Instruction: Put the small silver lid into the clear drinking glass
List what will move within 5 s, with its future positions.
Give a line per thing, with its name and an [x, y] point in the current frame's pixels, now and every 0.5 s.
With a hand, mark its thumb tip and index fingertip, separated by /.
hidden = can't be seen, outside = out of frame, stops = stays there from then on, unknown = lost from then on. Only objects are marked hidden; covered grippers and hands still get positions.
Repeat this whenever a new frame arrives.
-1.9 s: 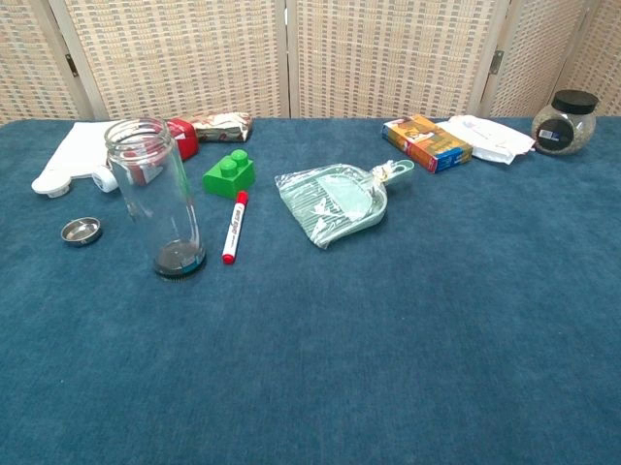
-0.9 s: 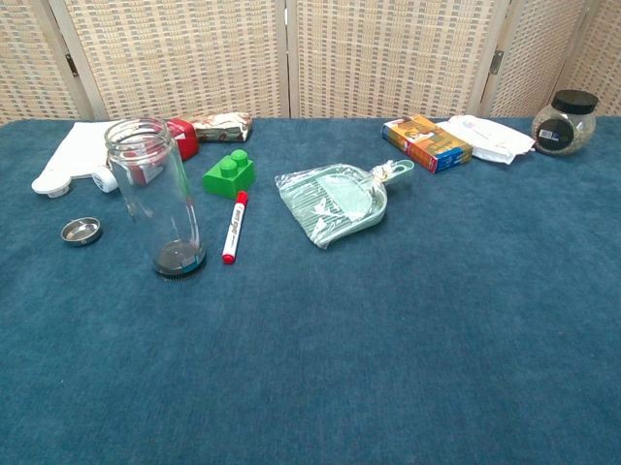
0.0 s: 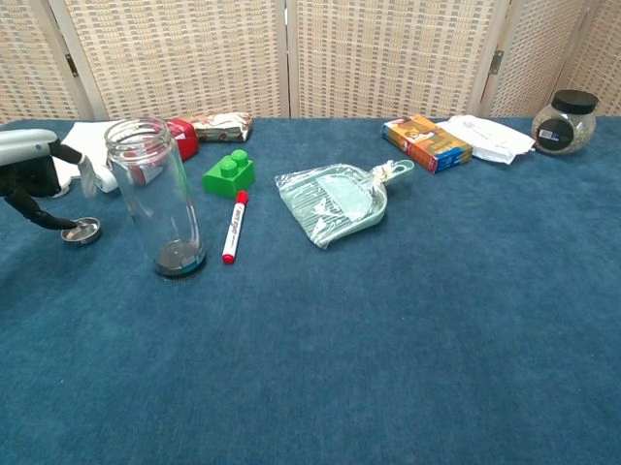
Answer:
small silver lid: [82, 232] [82, 232] [82, 232] [82, 232] [82, 232] [82, 231] [82, 221] [75, 182] [69, 119] [90, 79] [112, 81]
left robot hand: [76, 225]/[90, 196] [80, 230]/[93, 203] [81, 231]/[91, 212] [84, 229]/[88, 219] [85, 227]/[85, 221] [85, 224]/[83, 221] [82, 212]/[81, 209] [74, 171]/[71, 168] [68, 104]/[66, 101] [88, 61]/[84, 57] [111, 59]/[108, 55]

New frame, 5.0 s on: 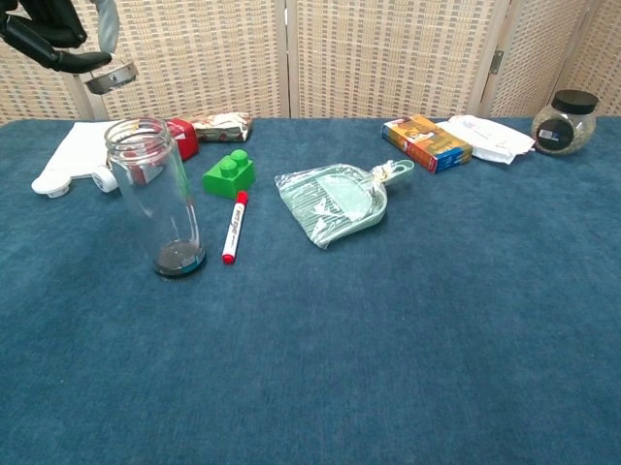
small silver lid: [111, 78] [133, 110] [138, 127] [135, 132] [135, 132] [139, 143] stops
left robot hand: [110, 57]/[107, 52] [132, 90]/[130, 86] [137, 108]/[134, 104] [130, 115]/[128, 111] [129, 116]/[127, 112] [127, 118]/[133, 110] [119, 110]/[141, 88] [107, 66]/[137, 87] [105, 32]/[146, 96] [105, 44]/[146, 105] [90, 49]/[138, 105]

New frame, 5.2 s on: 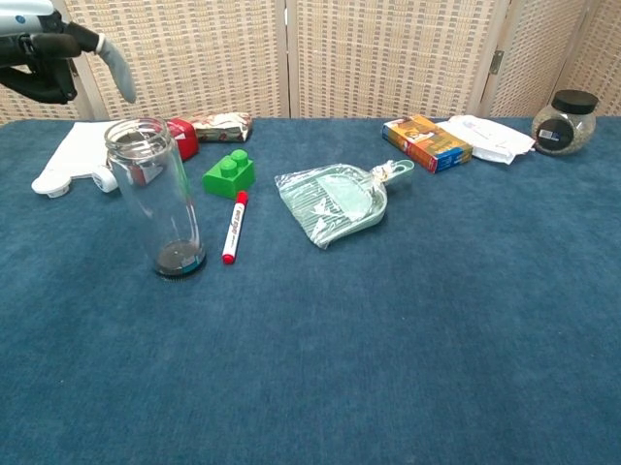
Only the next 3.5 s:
left robot hand: [78, 47]/[131, 102] [81, 71]/[141, 114] [90, 95]/[146, 135] [91, 101]/[142, 141] [85, 85]/[137, 126] [69, 55]/[125, 94] [26, 38]/[77, 65] [0, 63]/[31, 88]

